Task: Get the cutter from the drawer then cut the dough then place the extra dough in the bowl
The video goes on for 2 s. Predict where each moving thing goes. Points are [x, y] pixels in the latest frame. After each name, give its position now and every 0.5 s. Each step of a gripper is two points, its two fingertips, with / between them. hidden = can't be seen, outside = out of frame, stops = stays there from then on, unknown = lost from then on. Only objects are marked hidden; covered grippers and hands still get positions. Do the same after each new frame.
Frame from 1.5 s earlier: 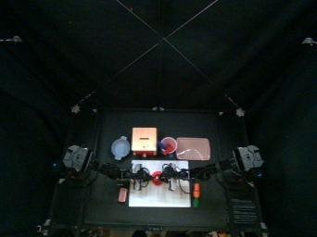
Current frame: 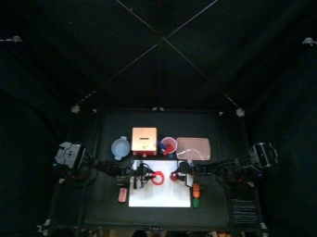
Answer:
red dough ring: [158, 178] [158, 178] [158, 178] [142, 168] [124, 153]
left gripper: [156, 173]/[154, 178] [157, 174]/[155, 179] [158, 175]/[156, 181] [142, 167]/[141, 168] [123, 150]/[122, 152]

